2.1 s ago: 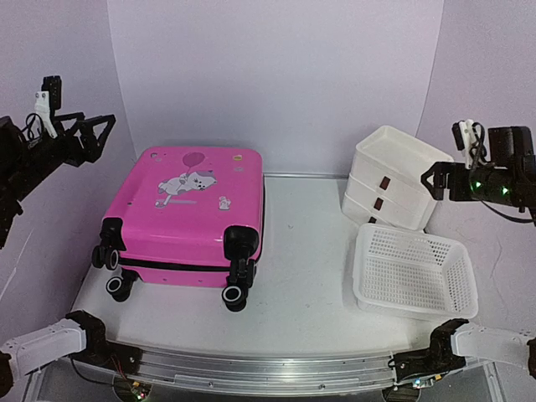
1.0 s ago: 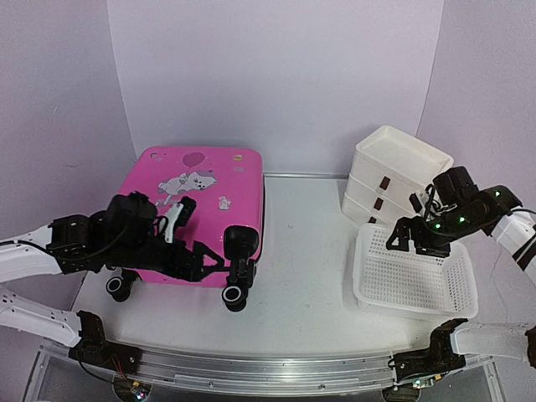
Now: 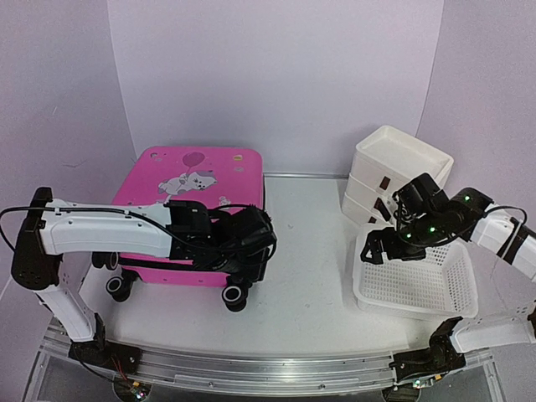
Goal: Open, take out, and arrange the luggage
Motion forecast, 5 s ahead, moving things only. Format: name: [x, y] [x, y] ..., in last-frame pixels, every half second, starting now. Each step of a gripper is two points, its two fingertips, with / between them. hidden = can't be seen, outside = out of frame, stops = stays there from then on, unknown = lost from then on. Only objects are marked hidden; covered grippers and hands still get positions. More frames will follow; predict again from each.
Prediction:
pink hard-shell suitcase: [189, 219] [194, 219] [196, 219] [197, 219] [197, 219] [191, 213] [187, 208] [192, 208] [201, 210] [211, 216] [211, 216]
robot's left gripper: [237, 259]/[263, 265] [241, 262]/[261, 271] [227, 277]/[262, 301] [140, 239]/[170, 228] [124, 241]/[154, 225] [109, 205]/[141, 195] [137, 218]/[164, 207] [180, 260]/[205, 258] [221, 261]/[237, 265] [204, 280]/[234, 297] [160, 236]/[188, 225]
robot's right gripper: [362, 257]/[393, 255] [362, 258]/[393, 256] [362, 260]/[393, 257] [350, 260]/[380, 258] [253, 241]/[281, 241] [174, 276]/[206, 267] [255, 207]/[287, 205] [264, 191]/[293, 199] [286, 195]/[316, 200] [290, 195]/[321, 198] [291, 154]/[316, 166]

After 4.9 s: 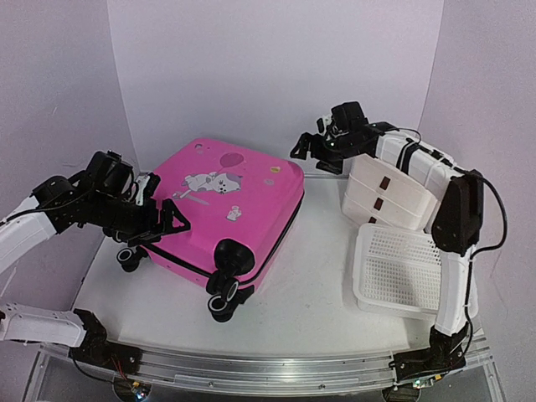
pink hard-shell suitcase: [211, 216] [210, 216] [212, 211] [214, 209] [215, 211] [215, 211] [215, 211] [217, 211] [224, 203] [224, 204] [220, 205]
robot's left gripper: [161, 237]/[189, 227] [152, 234]/[179, 218] [146, 190]/[176, 181] [166, 166]/[195, 164] [151, 197]/[178, 191] [156, 259]/[182, 249] [164, 253]/[192, 245] [143, 245]/[175, 239] [143, 226]/[171, 214] [165, 247]/[186, 236] [155, 247]/[182, 239]
robot's right gripper: [291, 156]/[317, 167] [275, 158]/[293, 173] [273, 186]/[297, 199] [276, 224]/[305, 225] [319, 223]/[344, 221] [302, 164]/[324, 178] [279, 154]/[295, 172] [274, 181]/[292, 200] [298, 167]/[322, 180] [287, 153]/[307, 166] [282, 155]/[297, 171]

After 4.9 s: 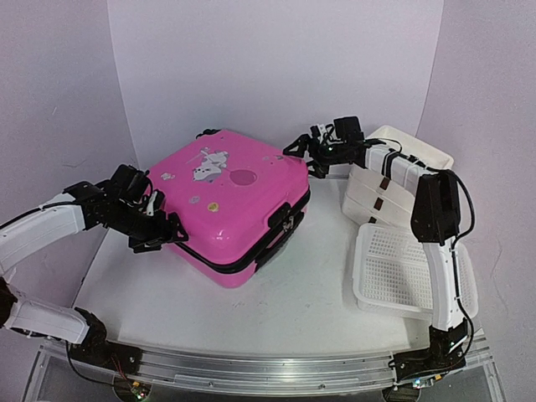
pink hard-shell suitcase: [221, 204] [210, 212] [210, 215] [211, 215] [210, 215] [208, 214] [209, 214] [211, 214] [214, 215] stops
robot's left gripper: [160, 246]/[187, 237] [109, 249]/[142, 241] [105, 229]/[137, 217] [134, 225]/[156, 209] [137, 230]/[152, 216] [135, 234]/[148, 223] [135, 234]/[148, 223] [139, 236]/[150, 225] [184, 255]/[202, 251] [227, 251]/[253, 252] [235, 223]/[264, 226]
robot's right gripper: [283, 154]/[298, 170] [265, 180]/[285, 194] [277, 238]/[305, 238] [246, 277]/[266, 268] [240, 265]/[253, 261] [239, 261]/[249, 258] [234, 259]/[235, 259] [241, 259]/[241, 259] [270, 256]/[270, 256] [281, 257]/[281, 257] [282, 258]/[282, 258]

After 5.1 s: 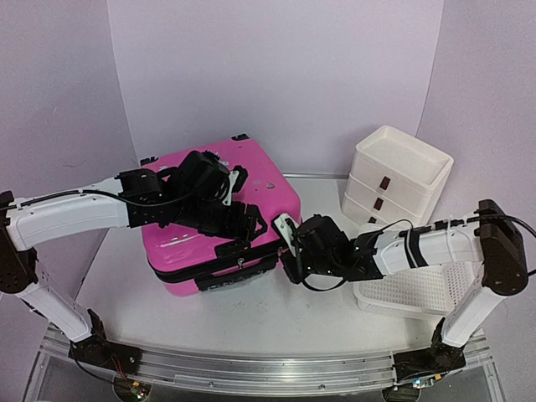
pink hard-shell suitcase: [217, 214] [218, 214] [221, 208] [211, 210] [200, 214] [200, 216] [204, 218] [204, 218] [204, 218] [206, 218] [210, 217]
robot's left gripper: [235, 227]/[264, 229] [219, 243]/[246, 243] [198, 241]/[231, 244] [221, 180]/[253, 183] [275, 186]/[300, 194] [266, 183]/[289, 199] [251, 182]/[274, 197] [249, 184]/[273, 198] [208, 181]/[239, 194] [103, 213]/[128, 201] [125, 223]/[140, 208]
robot's right gripper: [283, 257]/[283, 257] [307, 240]/[307, 240] [306, 224]/[306, 224] [263, 255]/[263, 255] [235, 273]/[235, 273] [265, 271]/[265, 271] [286, 256]/[286, 256] [288, 239]/[288, 239] [293, 246]/[310, 242] [291, 228]/[314, 235] [264, 211]/[286, 222]

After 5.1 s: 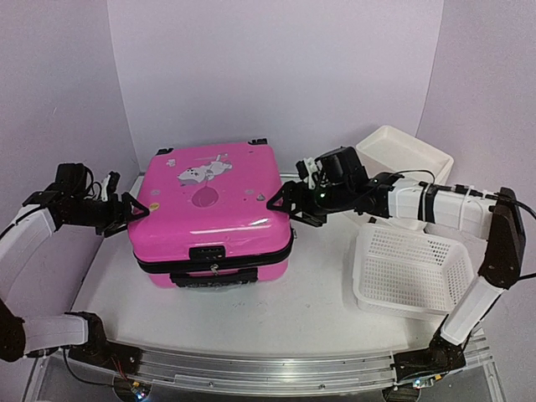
pink hard-shell suitcase: [212, 217] [224, 215] [233, 213] stops
robot's left gripper: [133, 224]/[150, 213] [166, 248]/[183, 241] [177, 257]/[196, 251] [177, 256]/[196, 250] [176, 253]/[195, 247] [176, 252]/[195, 245] [172, 247]/[193, 241] [150, 172]/[174, 163] [150, 140]/[174, 133] [167, 160]/[187, 157] [157, 174]/[176, 171]
robot's right gripper: [268, 206]/[289, 216] [290, 182]/[314, 190] [313, 238]/[337, 231] [267, 263]/[283, 253] [267, 259]/[280, 252] [271, 253]/[274, 252] [265, 253]/[267, 251] [255, 261]/[257, 260] [267, 256]/[268, 256] [270, 258]/[270, 258] [292, 236]/[303, 235]

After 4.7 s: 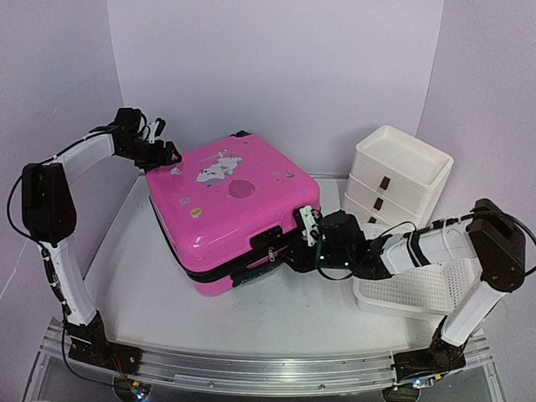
pink hard-shell suitcase: [230, 210] [229, 212] [229, 214] [231, 214] [231, 214] [231, 215] [233, 219] stops
robot's left gripper: [163, 165]/[182, 162] [149, 189]/[170, 184] [148, 202]/[170, 195] [149, 205]/[169, 198] [149, 205]/[169, 198] [150, 206]/[170, 198] [148, 206]/[169, 198] [148, 206]/[169, 198] [148, 207]/[169, 199] [150, 210]/[170, 202] [151, 210]/[171, 202]
robot's right gripper: [280, 253]/[288, 252] [302, 218]/[313, 219] [309, 228]/[324, 222] [312, 231]/[318, 222] [308, 229]/[310, 224] [311, 230]/[311, 230] [307, 254]/[313, 247] [318, 254]/[331, 241] [310, 248]/[320, 237] [314, 237]/[322, 230] [318, 228]/[325, 223]

